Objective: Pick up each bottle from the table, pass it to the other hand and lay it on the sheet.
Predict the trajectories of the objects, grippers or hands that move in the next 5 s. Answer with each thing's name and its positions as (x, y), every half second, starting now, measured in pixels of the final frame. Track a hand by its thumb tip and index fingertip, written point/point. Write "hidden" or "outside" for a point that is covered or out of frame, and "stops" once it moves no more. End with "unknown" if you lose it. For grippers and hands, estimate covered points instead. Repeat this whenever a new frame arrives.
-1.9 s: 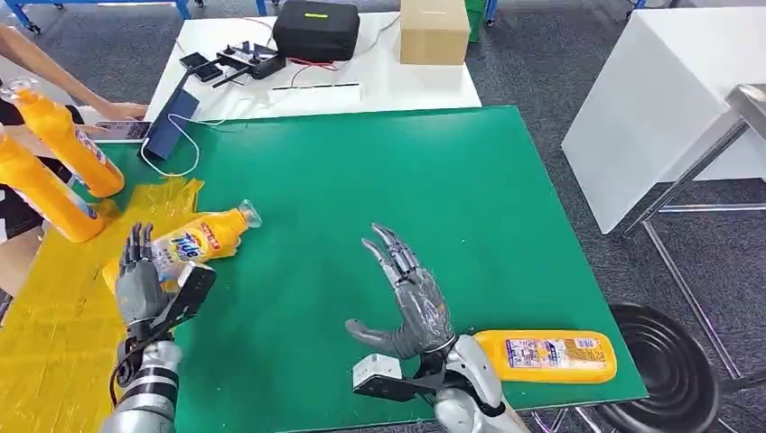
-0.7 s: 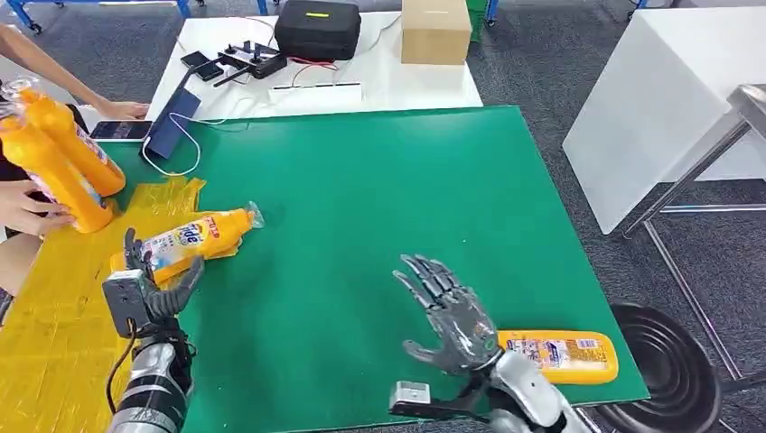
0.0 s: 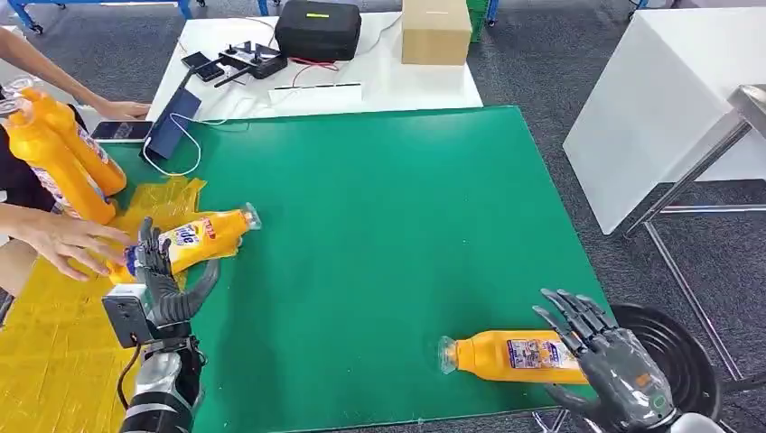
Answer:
orange Tide bottle: (184, 243) (135, 267) (42, 283) (76, 230) (111, 176) (124, 152) (124, 146) stops
orange Tide bottle: (533, 356) (533, 356) (533, 356) (511, 335) (490, 314) (480, 301) (468, 301) (455, 274) (440, 233) (394, 225) (355, 233)
left robot hand: (215, 260)/(148, 216) (253, 260)/(188, 197) (266, 262)/(202, 196) (256, 273)/(194, 208) (247, 284)/(185, 219) (241, 290)/(180, 227) (259, 291)/(198, 226) (297, 293)/(243, 220) (331, 292)/(288, 211) (333, 278)/(298, 193) (333, 275)/(298, 191)
right robot hand: (546, 386)/(533, 307) (595, 407)/(569, 333) (583, 389)/(560, 330) (553, 364)/(538, 309) (524, 339)/(516, 287) (510, 325)/(506, 276) (501, 329)/(496, 278) (473, 309)/(483, 260) (434, 274)/(466, 232) (388, 267)/(421, 227) (358, 274)/(381, 233)
human hand on the left: (96, 225)/(133, 239) (97, 248)/(87, 270) (7, 244)/(17, 291) (71, 215)/(81, 247) (134, 186)/(145, 204) (159, 172)/(169, 185) (160, 167)/(169, 179) (106, 199)/(108, 219) (33, 245)/(26, 276) outside outside

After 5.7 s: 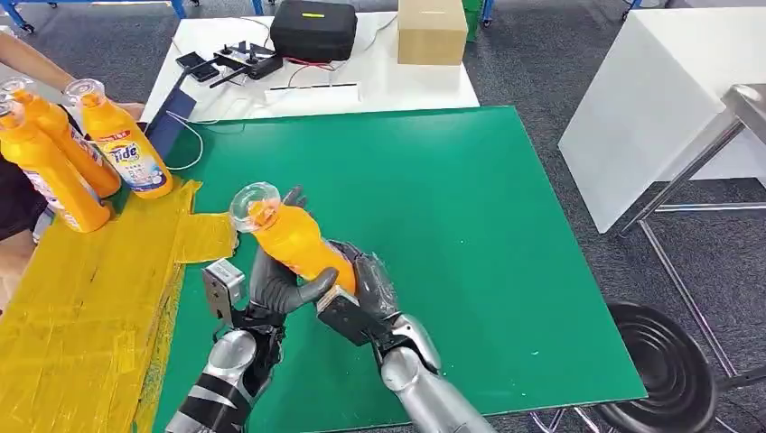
orange Tide bottle: (299, 244) (299, 244) (311, 243) (297, 230) (162, 183) (117, 245) (139, 248) (162, 250) stops
left robot hand: (333, 272)/(298, 188) (334, 270)/(306, 204) (328, 269)/(311, 208) (310, 257)/(291, 196) (206, 191)/(166, 136) (163, 249)/(147, 209) (177, 251)/(162, 213) (191, 252)/(176, 216) (195, 251)/(178, 202) (201, 254)/(175, 214) (201, 254)/(157, 208)
right robot hand: (316, 285)/(326, 242) (315, 285)/(326, 242) (325, 293)/(347, 243) (321, 299)/(353, 216) (370, 282)/(369, 214) (358, 291)/(395, 199) (354, 287)/(397, 197) stops

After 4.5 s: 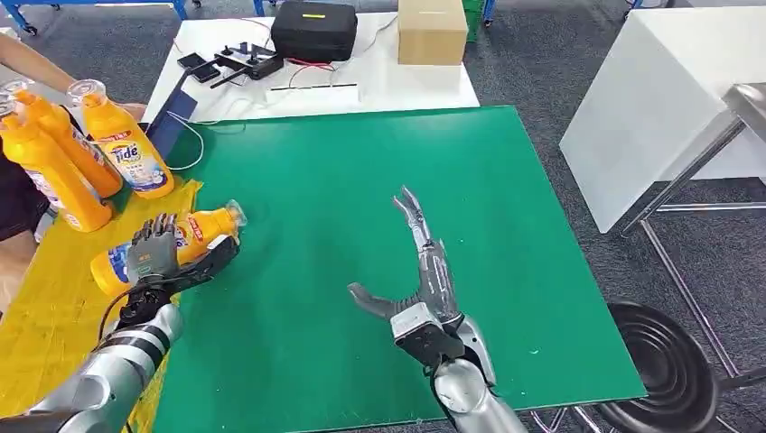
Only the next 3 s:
orange Tide bottle: (165, 248) (165, 248) (164, 244) (105, 275) (72, 241) (62, 195) (62, 191)
left robot hand: (201, 254)/(175, 214) (201, 254)/(157, 208) (254, 251)/(212, 189) (299, 278)/(257, 199) (311, 293)/(269, 210) (290, 300)/(251, 220) (276, 297)/(237, 220)
right robot hand: (348, 286)/(394, 197) (352, 287)/(396, 199) (370, 292)/(421, 209) (374, 296)/(429, 214) (396, 302)/(450, 223) (432, 308)/(480, 234) (439, 309)/(486, 237)
human hand on the left: outside outside (105, 213)/(133, 222) (66, 249)/(69, 284) (48, 234)/(69, 266) (56, 219)/(97, 232) (55, 216)/(96, 227)

